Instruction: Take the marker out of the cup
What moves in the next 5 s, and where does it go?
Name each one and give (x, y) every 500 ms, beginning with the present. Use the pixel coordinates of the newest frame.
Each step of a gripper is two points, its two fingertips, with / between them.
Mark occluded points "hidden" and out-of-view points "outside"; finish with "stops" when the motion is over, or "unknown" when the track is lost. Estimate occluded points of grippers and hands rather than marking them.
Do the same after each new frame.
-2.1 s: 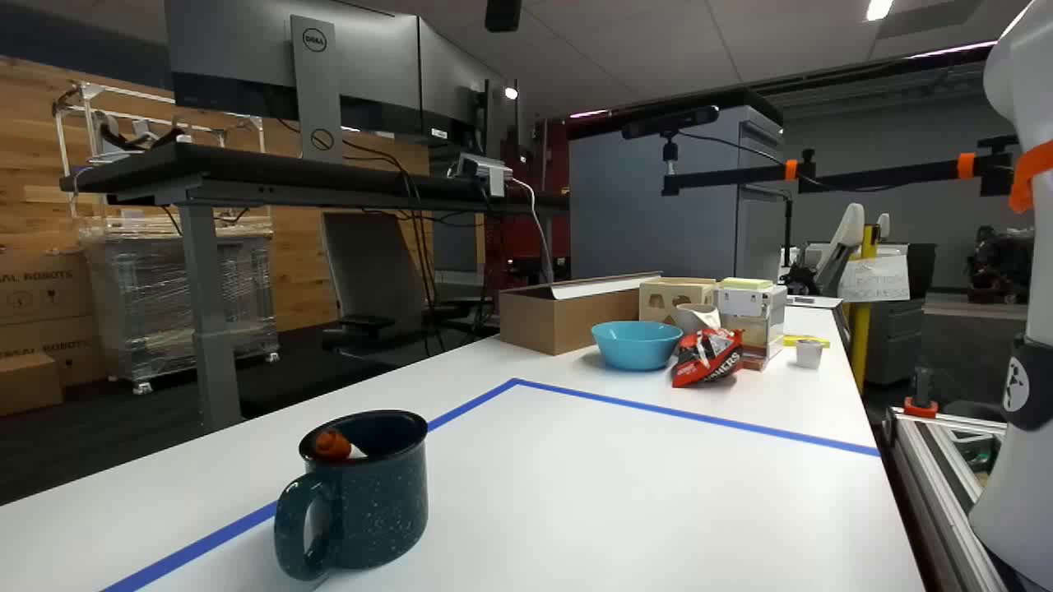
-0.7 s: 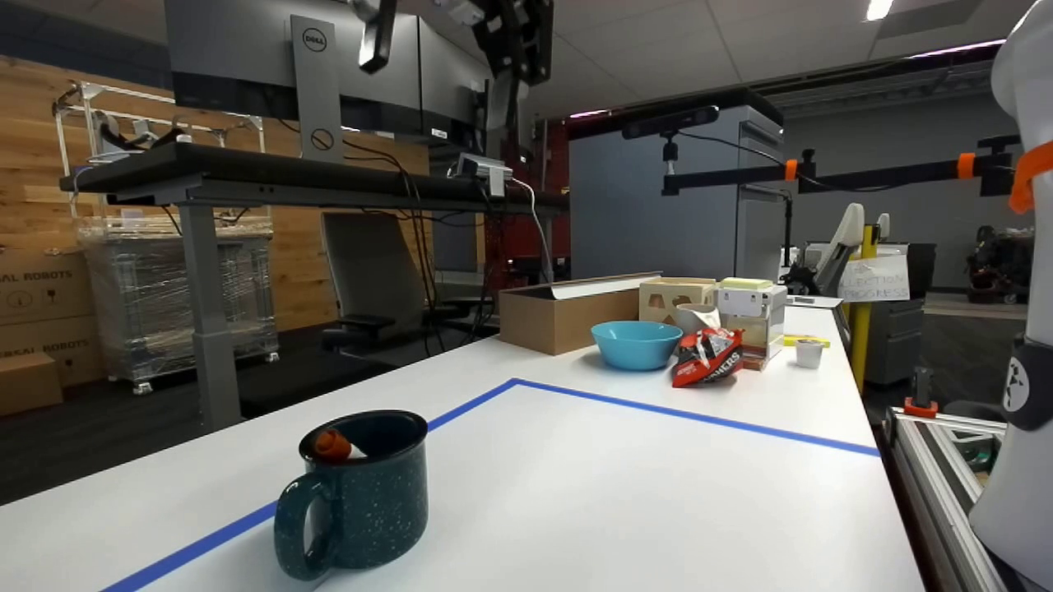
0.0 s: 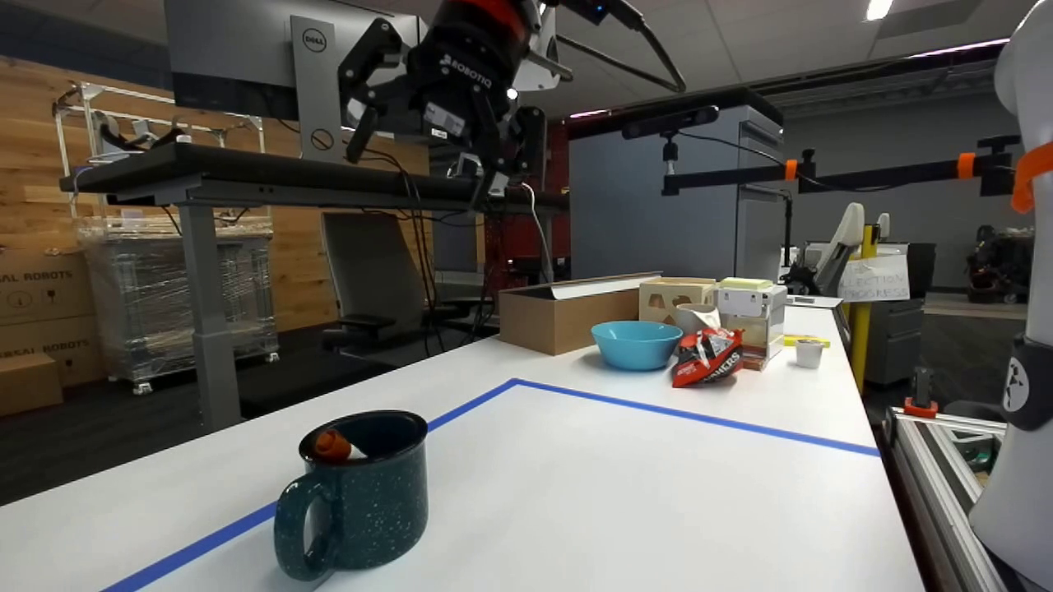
gripper: (470, 215)/(359, 164) (458, 222)/(348, 170) (475, 242)/(371, 205) (462, 257)/(369, 232) (415, 296)/(329, 277) (393, 337)/(309, 323) (386, 370)/(312, 361) (383, 399)/(315, 392) (385, 413)/(325, 407) (399, 421)/(338, 417) (392, 427)/(336, 424)

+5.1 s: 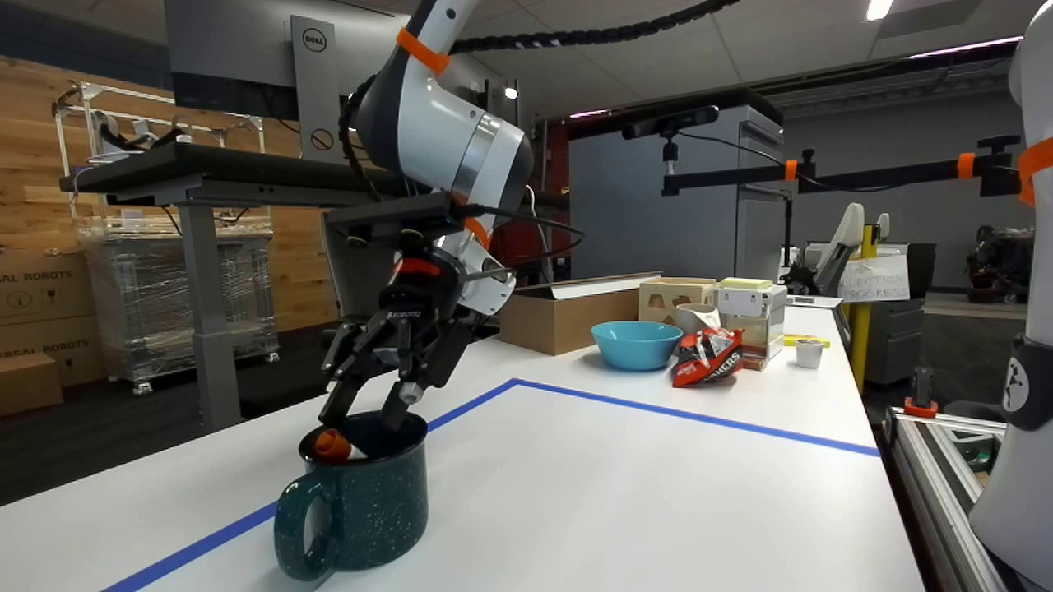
orange-capped marker: (359, 467) (359, 467) (356, 467) (351, 468) (347, 459) (343, 413) (372, 364) (452, 378) (512, 446) (515, 512) (492, 549)
gripper: (390, 428)/(335, 424) (388, 441)/(331, 439) (382, 452)/(328, 450) (359, 460)/(328, 459) (350, 463)/(333, 463) (340, 412)/(322, 412) (365, 347)/(346, 346) (456, 377)/(435, 378) (519, 449)/(498, 448) (521, 523)/(500, 521) (509, 559)/(475, 558)

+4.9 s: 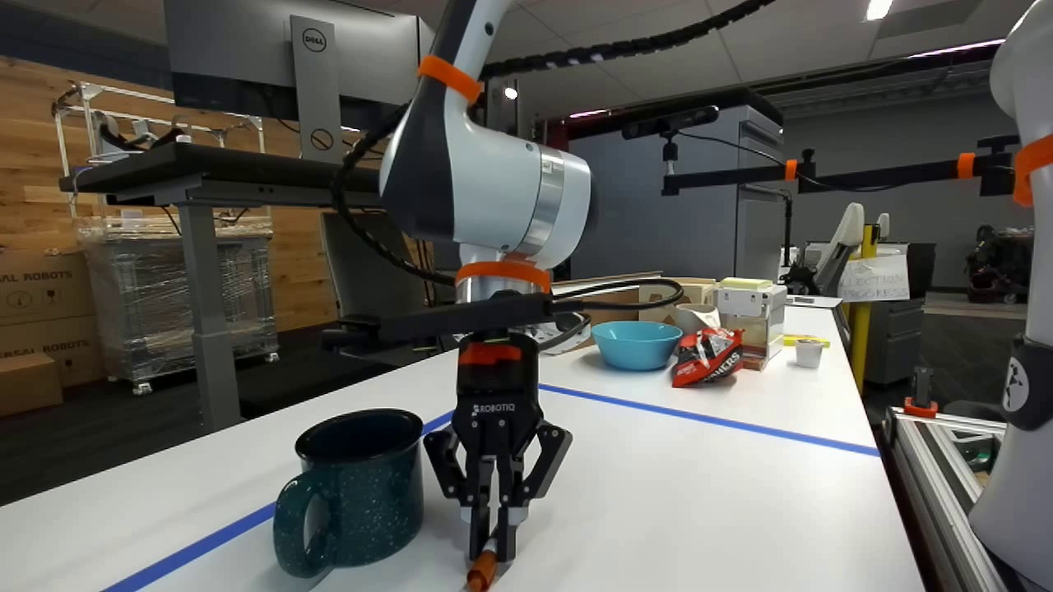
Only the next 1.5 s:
dark teal speckled mug: (352, 490) (326, 492) stops
gripper: (506, 557)/(484, 556) (517, 556)/(438, 555) (502, 497)/(396, 491) (513, 407)/(405, 401)

